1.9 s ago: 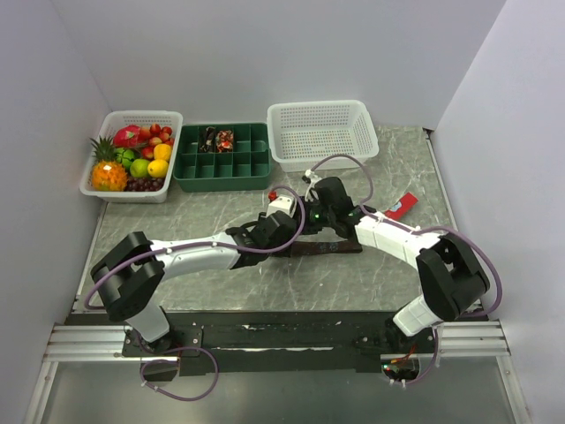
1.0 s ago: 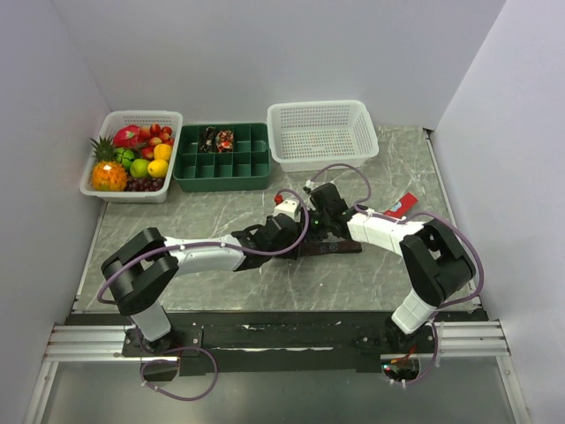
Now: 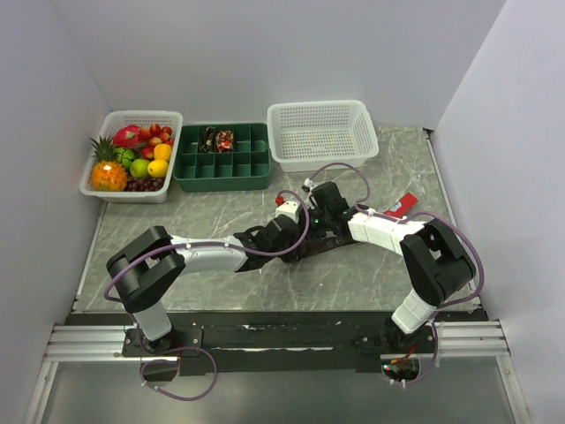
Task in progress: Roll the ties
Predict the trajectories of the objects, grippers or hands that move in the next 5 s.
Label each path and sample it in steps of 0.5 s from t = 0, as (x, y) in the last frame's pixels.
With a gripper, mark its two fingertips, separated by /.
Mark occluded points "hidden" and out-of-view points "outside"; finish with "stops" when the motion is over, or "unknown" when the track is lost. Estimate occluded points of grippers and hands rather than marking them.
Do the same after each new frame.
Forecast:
robot's left gripper: (296, 247)/(296, 247) (298, 246)/(298, 246) (298, 246)/(298, 246) (280, 240)/(292, 241) (266, 261)/(284, 255) (281, 257)/(292, 248) (286, 254)/(291, 251) (286, 246)/(291, 245) (281, 241)/(288, 241) (280, 239)/(287, 239) (283, 239)/(295, 241)

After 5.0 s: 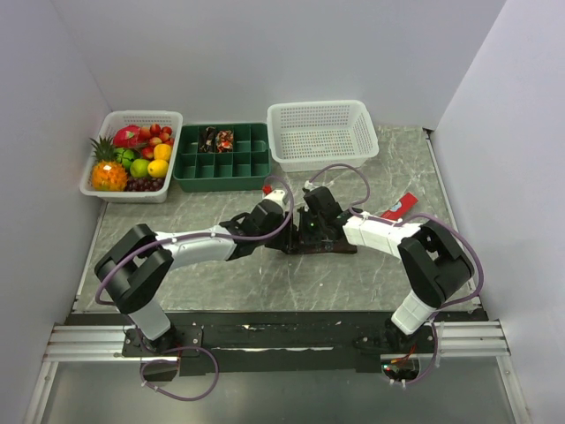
robot's left gripper: (283, 239)/(296, 241) (279, 241)/(292, 242) (281, 239)/(293, 239) (288, 241)/(298, 241) (293, 242)/(303, 242) (298, 243)/(308, 243) (295, 242)/(306, 242) (287, 243)/(299, 242) (294, 242)/(305, 242) (298, 242)/(309, 242) (299, 242)/(310, 242)
robot's right gripper: (296, 239)/(296, 239) (290, 240)/(290, 240) (288, 243)/(288, 243) (299, 244)/(299, 244) (307, 233)/(307, 233) (306, 234)/(306, 234) (307, 235)/(307, 235) (308, 232)/(308, 232) (324, 226)/(336, 227) (335, 235)/(355, 240) (343, 243)/(343, 243)

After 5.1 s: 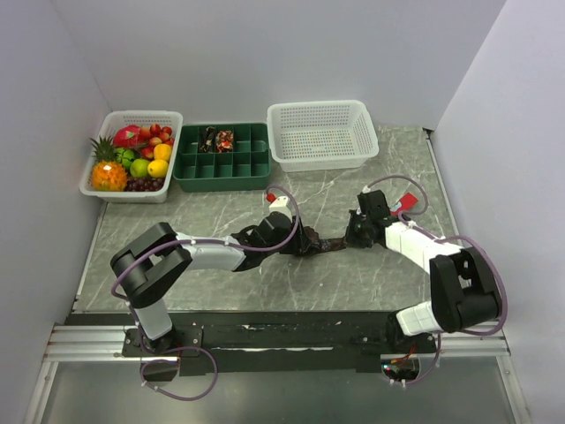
dark brown patterned tie: (314, 243) (315, 239) (315, 239) (317, 238) (318, 238) (316, 239) (309, 249) (310, 253) (311, 256) stops
robot's left gripper: (299, 242)/(310, 242) (302, 241)/(313, 241) (306, 240)/(314, 241) (311, 239)/(316, 239) (312, 238)/(317, 238) (308, 240)/(313, 240) (297, 251)/(301, 251) (293, 260)/(297, 260) (288, 261)/(292, 261) (294, 258)/(298, 258) (304, 259)/(307, 259)
robot's right gripper: (344, 243)/(344, 243) (330, 234)/(330, 234) (317, 239)/(317, 239) (319, 232)/(319, 232) (315, 230)/(315, 230) (311, 233)/(311, 233) (304, 245)/(304, 245) (306, 247)/(306, 247) (306, 250)/(310, 250) stops

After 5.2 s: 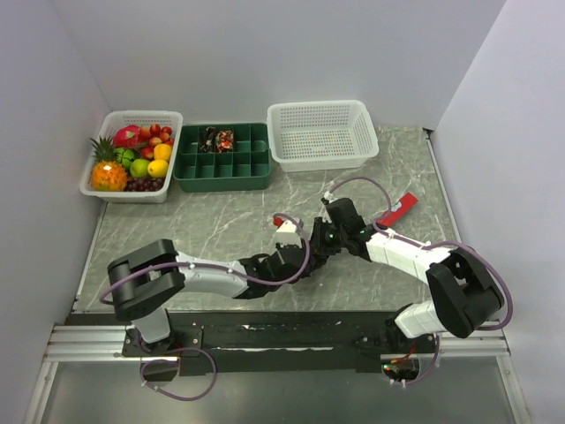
dark brown patterned tie: (313, 257) (321, 257) (324, 256) stops
robot's left gripper: (311, 259)/(314, 259) (315, 265)/(318, 265) (314, 266)/(317, 266) (313, 258)/(321, 259) (310, 243)/(323, 246) (302, 236)/(314, 238) (306, 242)/(317, 244) (311, 245)/(321, 248) (315, 248)/(325, 250) stops
robot's right gripper: (306, 251)/(310, 251) (302, 246)/(318, 247) (313, 253)/(333, 254) (324, 251)/(344, 251) (355, 256)/(374, 263) (348, 255)/(364, 265) (351, 259)/(357, 264) (352, 260)/(352, 260) (344, 254)/(344, 254) (337, 245)/(337, 245) (324, 246)/(324, 246)

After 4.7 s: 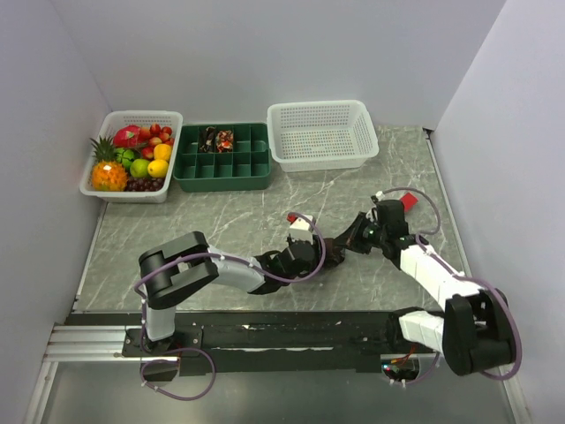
dark brown patterned tie: (329, 253) (326, 253) (323, 260) (317, 264) (316, 265) (316, 264) (314, 260) (310, 256) (307, 255) stops
robot's left gripper: (315, 251)/(325, 253) (311, 251)/(322, 252) (310, 254)/(321, 255) (292, 254)/(310, 253) (290, 257)/(309, 256) (292, 257)/(310, 256) (291, 254)/(308, 254) (279, 252)/(300, 250) (283, 257)/(299, 253) (294, 254)/(306, 251) (296, 251)/(307, 249)
robot's right gripper: (334, 241)/(334, 241) (320, 244)/(322, 245) (311, 243)/(325, 250) (315, 260)/(328, 266) (321, 259)/(325, 260) (320, 257)/(320, 257) (311, 251)/(311, 251) (306, 246)/(306, 246) (304, 245)/(304, 245) (303, 245)/(303, 245) (294, 236)/(308, 241)

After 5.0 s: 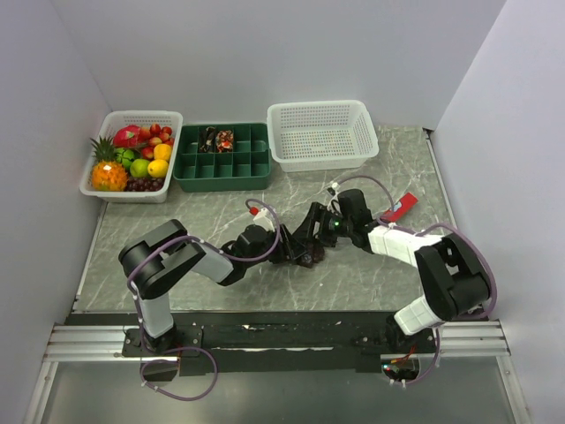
robot's right gripper: (293, 235)/(308, 241) (310, 234)/(328, 240) (319, 245)/(331, 249) (320, 244)/(327, 247) (331, 241)/(333, 242) (326, 245)/(326, 245) (315, 243)/(315, 243) (313, 242)/(313, 242) (314, 241)/(314, 241) (314, 227)/(334, 234) (301, 241)/(317, 245)

